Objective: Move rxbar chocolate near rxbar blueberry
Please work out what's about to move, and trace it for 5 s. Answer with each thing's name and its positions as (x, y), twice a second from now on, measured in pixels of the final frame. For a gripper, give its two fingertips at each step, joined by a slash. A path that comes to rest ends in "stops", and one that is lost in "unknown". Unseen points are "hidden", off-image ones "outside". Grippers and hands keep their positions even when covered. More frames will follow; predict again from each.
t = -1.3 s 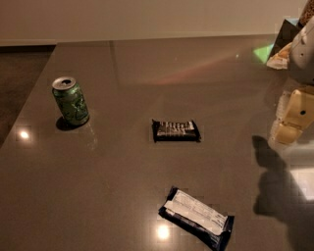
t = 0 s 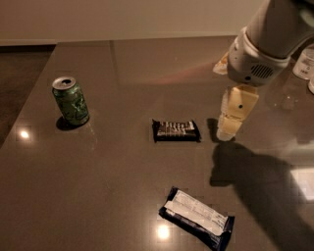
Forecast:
black chocolate RXBAR: (176, 131) (176, 131) (176, 131) (176, 131) (176, 131) (177, 134) (178, 134) (180, 134) (186, 134) (194, 142) (199, 156)
robot gripper: (224, 138)/(215, 70) (201, 145)/(190, 81) (188, 153)/(177, 92) (182, 161)/(171, 102) (178, 158)/(169, 110) (175, 149)/(170, 121) (175, 143)/(170, 125) (177, 142)/(172, 125) (183, 143)/(178, 126) (191, 152)/(184, 133) (198, 168)/(187, 147)

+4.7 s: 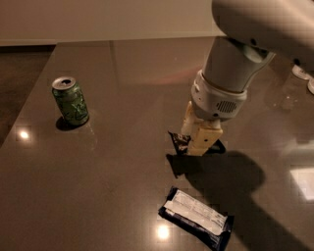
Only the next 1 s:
black chocolate RXBAR: (197, 144) (199, 159) (200, 168)
robot gripper: (194, 154)/(186, 135) (198, 171)/(187, 150) (199, 181)/(187, 158)

